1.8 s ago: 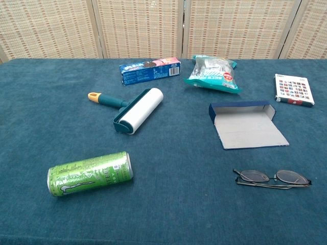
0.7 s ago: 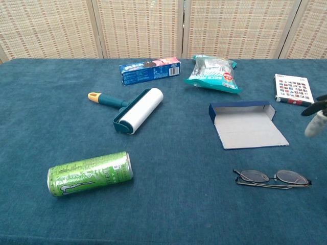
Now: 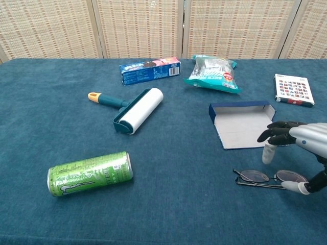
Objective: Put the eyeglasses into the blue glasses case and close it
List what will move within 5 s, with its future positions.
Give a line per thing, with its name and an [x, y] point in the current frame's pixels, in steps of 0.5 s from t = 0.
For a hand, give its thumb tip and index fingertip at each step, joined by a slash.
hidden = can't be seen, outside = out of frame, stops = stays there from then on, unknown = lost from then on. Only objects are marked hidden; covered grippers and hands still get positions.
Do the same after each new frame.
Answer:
thin-framed eyeglasses: [273, 179] [273, 179] [272, 179] [275, 178] [283, 171] [282, 120] [259, 111] [250, 119] [243, 126] stops
five-fingered robot hand: [283, 184]/[266, 162] [279, 186]/[266, 170] [274, 184]/[269, 175] [275, 179]/[274, 174] [280, 168]/[279, 164] [283, 119]/[282, 114] [260, 110]/[259, 107] [255, 113]/[247, 102] [251, 117]/[236, 96] [250, 130]/[226, 85] [232, 130]/[209, 88]

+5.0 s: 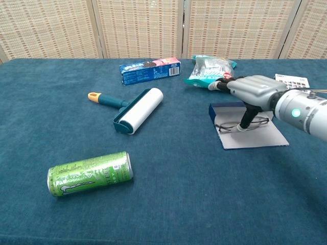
thin-framed eyeglasses: [242, 125] [244, 121] [247, 120] [247, 120] [241, 114] stops
five-fingered robot hand: [232, 130]/[209, 88] [234, 124]/[214, 84] [240, 122]/[218, 83] [251, 120]/[230, 82] [241, 114]/[221, 77] [239, 114]/[219, 78] [248, 115]/[228, 72] [283, 140]/[255, 89] [282, 144]/[255, 95] [281, 147]/[254, 99] [278, 147]/[250, 100]

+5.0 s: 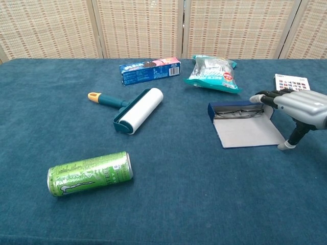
thin-framed eyeglasses: [239, 114] [237, 112] [227, 107] [223, 105] [223, 105] [224, 105] [231, 114] [253, 131] hidden hidden hidden
blue glasses case: [246, 124] [243, 122] [231, 111] [226, 107] [225, 107] [226, 107] [235, 114] [260, 131] [259, 132] [255, 131] [254, 131]
five-fingered robot hand: [278, 147]/[250, 100] [275, 144]/[248, 97] [264, 125]/[241, 88] [247, 117]/[232, 95] [237, 117]/[230, 107] [235, 115]/[234, 110] [246, 120]/[246, 115] [275, 134]/[275, 129] [268, 126]/[268, 120] [257, 120]/[248, 102] [256, 122]/[233, 88]

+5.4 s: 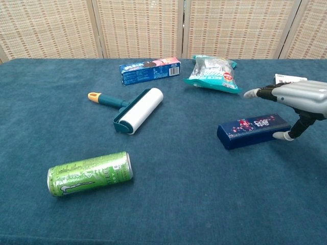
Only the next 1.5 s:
blue glasses case: [254, 131] [248, 128] [238, 123] [229, 121]
five-fingered robot hand: [274, 135]/[245, 96] [258, 135]/[236, 107] [248, 129]/[232, 104] [258, 121]/[234, 80]

